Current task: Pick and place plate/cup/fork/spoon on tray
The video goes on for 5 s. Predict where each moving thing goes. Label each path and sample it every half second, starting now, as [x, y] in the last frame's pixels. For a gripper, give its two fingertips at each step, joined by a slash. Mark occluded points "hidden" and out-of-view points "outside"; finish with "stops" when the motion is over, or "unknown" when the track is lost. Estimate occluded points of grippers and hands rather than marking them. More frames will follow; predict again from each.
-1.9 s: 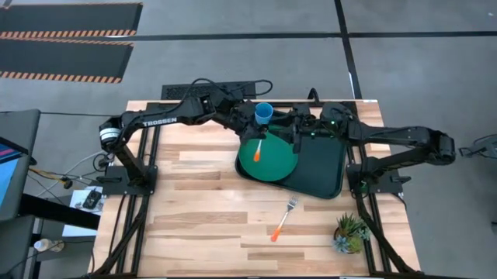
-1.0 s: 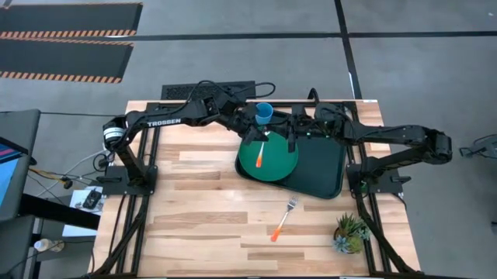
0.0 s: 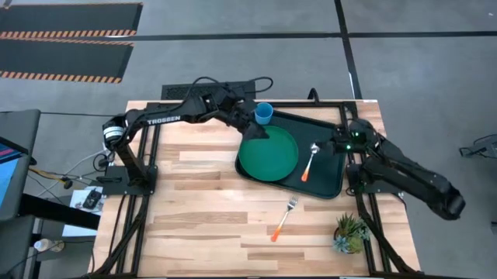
spoon with orange handle: [310, 162] [314, 163] [326, 167] [326, 171] stops
robot's right gripper: [315, 144]/[315, 144] [318, 148]/[318, 148] [330, 152]/[330, 152] [329, 154]/[329, 154] [328, 155]/[328, 155] [327, 157]/[329, 157] [321, 150]/[327, 149] [298, 178]/[300, 174] [298, 210]/[305, 205] [292, 207]/[300, 203] [286, 201]/[295, 197]

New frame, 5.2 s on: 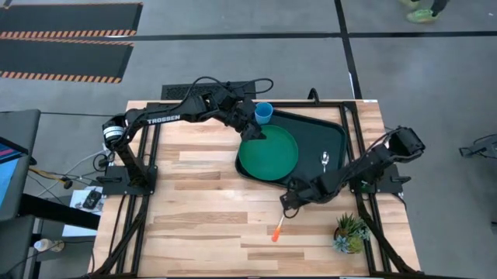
fork with orange handle: [283, 219] [280, 222] [289, 223] [302, 190] [311, 169] stops
robot's left gripper: [262, 130]/[266, 137] [262, 130]/[266, 137] [262, 129]/[266, 137] [262, 127]/[266, 135] [262, 126]/[267, 133] [261, 125]/[267, 132] [261, 125]/[267, 131] [261, 125]/[267, 131] [262, 125]/[267, 132] [245, 103]/[245, 118] [219, 114]/[221, 127]
robot's right gripper: [285, 199]/[293, 196] [285, 204]/[287, 202] [287, 198]/[287, 198] [309, 156]/[309, 156] [317, 147]/[317, 147] [317, 148]/[317, 148] [314, 148]/[314, 148] [313, 148]/[317, 147] [320, 148]/[325, 147] [322, 134]/[322, 129] [329, 144]/[328, 138]

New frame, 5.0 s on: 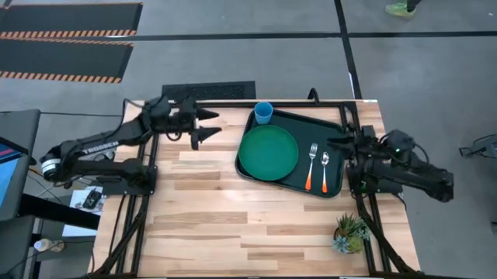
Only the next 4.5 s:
robot's left gripper: [219, 114]/[221, 127] [209, 132]/[208, 144] [192, 142]/[186, 155] [188, 133]/[190, 144] [191, 140]/[193, 149] stops
robot's right gripper: [329, 144]/[328, 138] [317, 151]/[316, 146] [317, 152]/[316, 147] [315, 153]/[314, 148] [312, 154]/[311, 150] stops

